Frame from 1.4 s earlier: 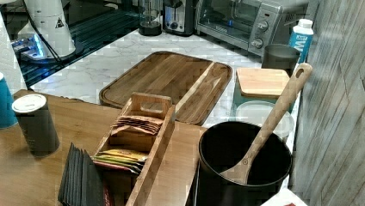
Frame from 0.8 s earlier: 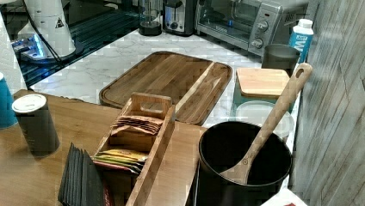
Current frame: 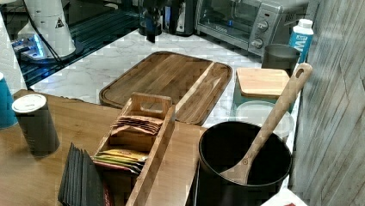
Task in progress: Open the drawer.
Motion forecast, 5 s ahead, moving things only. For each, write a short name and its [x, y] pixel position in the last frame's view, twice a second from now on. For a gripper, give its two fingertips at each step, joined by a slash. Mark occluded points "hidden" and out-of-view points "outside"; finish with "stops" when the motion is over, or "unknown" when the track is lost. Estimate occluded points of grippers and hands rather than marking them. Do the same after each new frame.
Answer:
wooden drawer with black handle: hidden hidden hidden hidden hidden hidden hidden [104, 136] [113, 122] [124, 107] [131, 98]
robot gripper: [152, 43]/[169, 32] [137, 66]/[155, 54] [123, 89]/[141, 76] [120, 109]/[140, 95] [117, 112]/[138, 99] [116, 113]/[137, 100] [117, 111]/[138, 98] [119, 108]/[141, 95] [129, 98]/[150, 90] [142, 85]/[159, 81] [150, 77]/[163, 73]

